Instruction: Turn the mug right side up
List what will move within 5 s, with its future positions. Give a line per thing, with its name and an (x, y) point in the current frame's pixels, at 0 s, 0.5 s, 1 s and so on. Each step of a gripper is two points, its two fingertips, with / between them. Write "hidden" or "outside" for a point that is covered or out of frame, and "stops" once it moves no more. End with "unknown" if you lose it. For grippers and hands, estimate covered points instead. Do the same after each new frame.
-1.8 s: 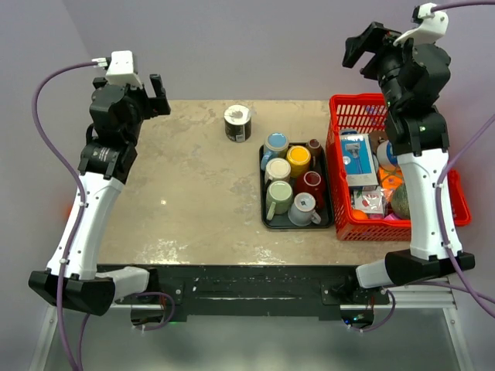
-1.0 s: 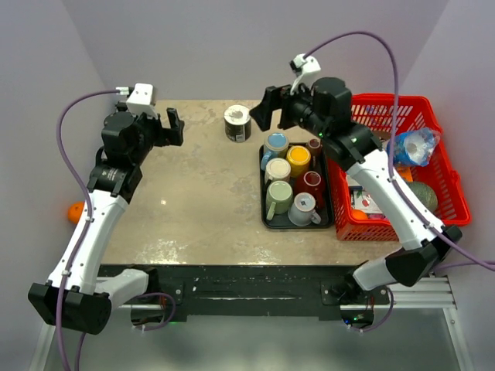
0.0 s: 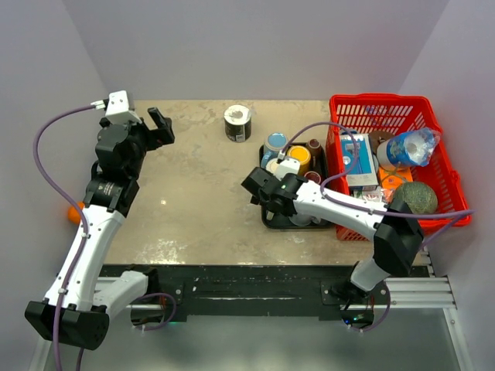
green mug: (278, 199) hidden hidden hidden (261, 151) (252, 119) (234, 76) (217, 79) (211, 84) (207, 90) (206, 92)
robot's left gripper: (138, 124)/(169, 119) (137, 124)/(168, 119) (137, 125)/(168, 120) (138, 126)/(168, 121) (144, 128)/(174, 123) (172, 119)/(197, 121) (200, 111)/(206, 118) (211, 111)/(204, 115) (218, 113)/(214, 114) (222, 117)/(220, 119) (227, 127)/(226, 129)
robot's right gripper: (262, 198)/(284, 204) (268, 203)/(275, 206) (271, 208)/(276, 209) (275, 206)/(278, 207) (269, 187)/(273, 188) (249, 133)/(252, 134) (233, 96)/(236, 95) (220, 104)/(222, 103) (214, 109)/(215, 108) (213, 112)/(214, 111) (212, 118)/(213, 117)

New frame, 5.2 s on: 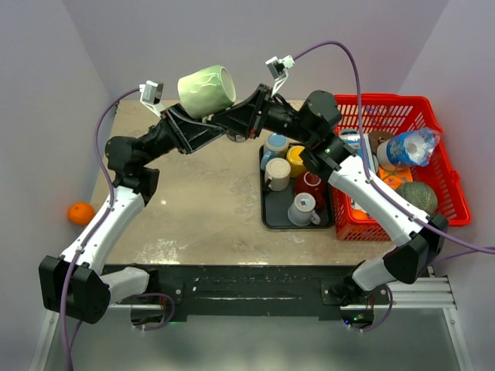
green mug: (207, 93) (207, 94) (207, 94) (190, 96) (147, 127) (135, 149) (130, 159) stops
robot's left gripper: (226, 125)/(225, 128) (224, 126)/(223, 127) (224, 125)/(224, 126) (205, 117)/(207, 116) (146, 156)/(150, 154) (133, 180)/(136, 178) (136, 180)/(140, 178) (125, 178)/(144, 170) (107, 152)/(134, 142) (105, 124)/(134, 115) (107, 135)/(133, 122)
robot's right gripper: (212, 118)/(213, 117) (213, 120)/(214, 118) (210, 124)/(219, 115) (222, 124)/(245, 121) (238, 137)/(264, 138) (239, 143)/(265, 145) (242, 142)/(267, 145) (244, 144)/(269, 147) (259, 152)/(286, 153) (261, 166)/(288, 172) (266, 181)/(287, 191)

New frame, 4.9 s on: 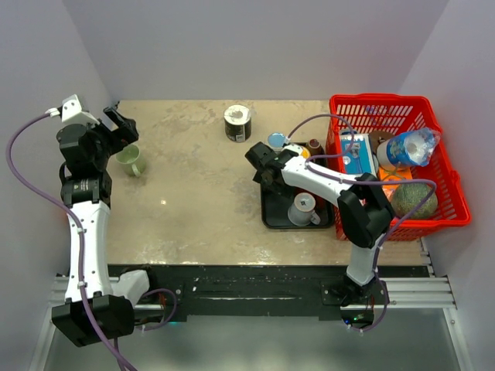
cream mug with black handle: hidden hidden (279, 176) (275, 168) (265, 154) (242, 143) (233, 142) (231, 144) (232, 147) (233, 149) (233, 152)
robot's left gripper: (106, 133)/(132, 121) (113, 134)/(139, 123) (122, 137)/(148, 127) (151, 159)/(172, 152) (171, 161)/(188, 162) (204, 164)/(210, 171) (223, 164)/(224, 172) (234, 168)/(234, 170) (237, 171)/(236, 171) stops
robot's right gripper: (266, 181)/(287, 191) (269, 182)/(281, 189) (273, 186)/(275, 187) (275, 184)/(277, 185) (265, 171)/(267, 172) (244, 161)/(245, 161) (237, 160)/(238, 160) (235, 164)/(235, 164) (235, 169)/(236, 168) (235, 169)/(236, 168) (232, 175)/(241, 171)

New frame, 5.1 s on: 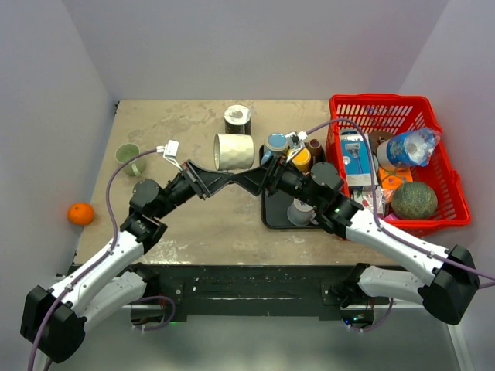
cream mug with black handle: (234, 153) (218, 151) (195, 146) hidden hidden hidden hidden (156, 151) stops
robot's left gripper: (233, 174)/(234, 174) (220, 169)/(223, 169) (191, 163)/(195, 162) (162, 171)/(166, 170) (158, 163)/(162, 161) (160, 162)/(163, 161) (155, 163)/(164, 159) (143, 143)/(166, 135) (150, 165)/(174, 159) (165, 191)/(187, 188) (166, 192)/(187, 189)
robot's right gripper: (232, 176)/(244, 173) (249, 174)/(266, 173) (267, 172)/(288, 177) (263, 180)/(287, 183) (267, 185)/(291, 189) (267, 187)/(290, 191) (268, 192)/(292, 196) (275, 188)/(303, 192) (287, 201)/(316, 202) (290, 210)/(318, 209) (289, 213)/(316, 210)

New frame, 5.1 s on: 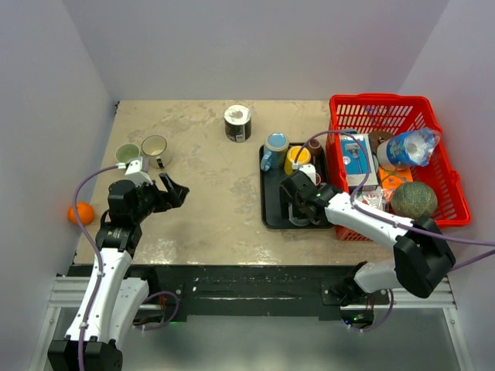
pale grey footed mug: (303, 210) (296, 209) (289, 207) (288, 207) (287, 206) (287, 205) (287, 201) (283, 194) (255, 181) (226, 169) (221, 164)
robot's left gripper: (166, 192)/(187, 189) (166, 193)/(187, 189) (165, 193)/(187, 189) (165, 193)/(187, 189) (167, 193)/(188, 190) (168, 194)/(189, 190) (168, 194)/(189, 190) (174, 192)/(193, 190) (208, 187)/(216, 197) (223, 183)/(227, 191) (225, 180)/(224, 183)
robot's right gripper: (288, 213)/(315, 210) (280, 209)/(305, 210) (274, 207)/(300, 205) (274, 217)/(298, 211) (282, 216)/(295, 213) (287, 217)/(294, 215) (288, 215)/(291, 214) (287, 206)/(291, 206) (254, 187)/(256, 187) (230, 187)/(231, 186) (225, 182)/(225, 180)

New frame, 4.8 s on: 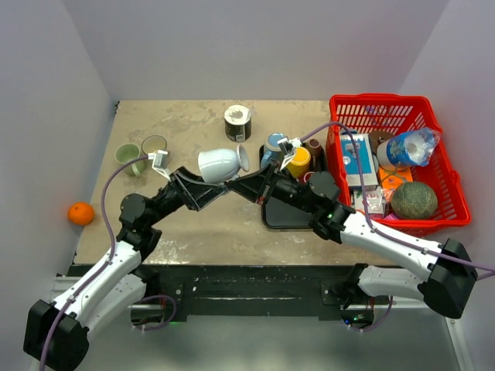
pale grey footed mug: (222, 165) (220, 162) (219, 158) (224, 160) (211, 147) (201, 145) (190, 144) (182, 141) stops
robot's left gripper: (225, 181)/(226, 186) (222, 180)/(221, 182) (218, 177)/(217, 178) (219, 178)/(219, 178) (208, 165)/(210, 164) (194, 166)/(198, 166) (191, 152)/(194, 152) (180, 153)/(183, 152) (178, 147)/(185, 146) (166, 133)/(189, 127) (162, 160)/(187, 156)
robot's right gripper: (227, 184)/(228, 183) (222, 181)/(223, 179) (219, 178)/(220, 177) (216, 183)/(223, 178) (220, 191)/(239, 192) (252, 200)/(276, 203) (259, 209)/(286, 209) (259, 206)/(286, 207) (257, 208)/(284, 209) (248, 193)/(277, 194) (252, 165)/(277, 172)

